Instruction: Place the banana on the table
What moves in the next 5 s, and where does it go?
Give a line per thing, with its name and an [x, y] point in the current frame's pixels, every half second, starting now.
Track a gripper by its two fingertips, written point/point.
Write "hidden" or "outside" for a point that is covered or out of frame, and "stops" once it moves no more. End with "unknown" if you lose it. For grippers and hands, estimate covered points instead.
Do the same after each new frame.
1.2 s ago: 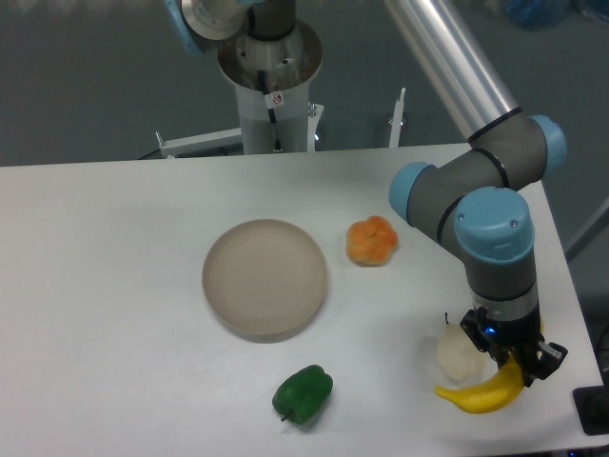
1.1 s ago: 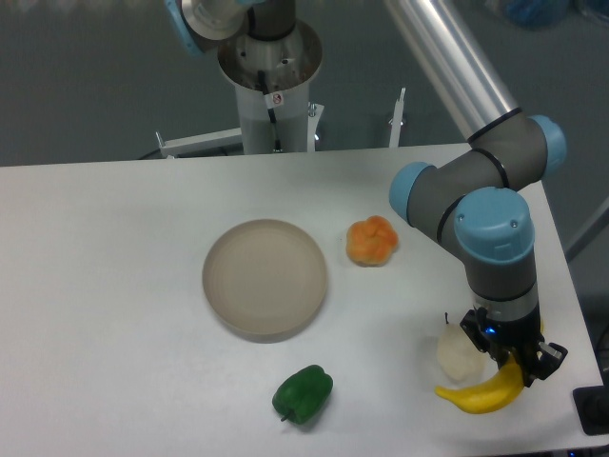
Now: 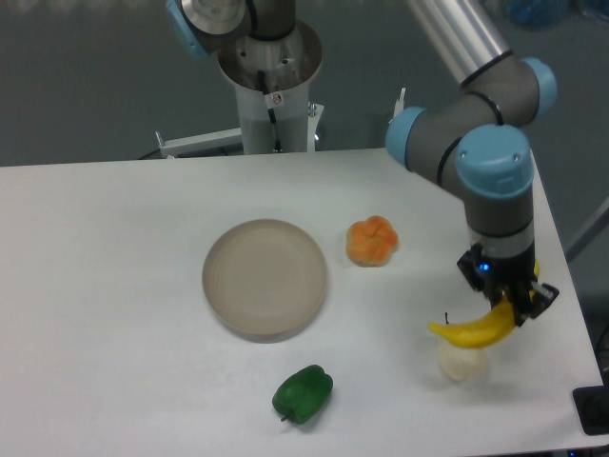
yellow banana: [495, 319] [497, 250] [457, 243] [451, 257] [446, 272] stops
gripper: [518, 319]/[497, 309] [520, 256]/[503, 245] [474, 250]/[457, 240] [458, 270]/[441, 261] [459, 278]/[442, 269] [461, 280]/[444, 270] [463, 280]/[444, 270] [466, 280]/[444, 268] [495, 281]/[450, 258] [550, 281]/[496, 260] [572, 289]/[515, 268]

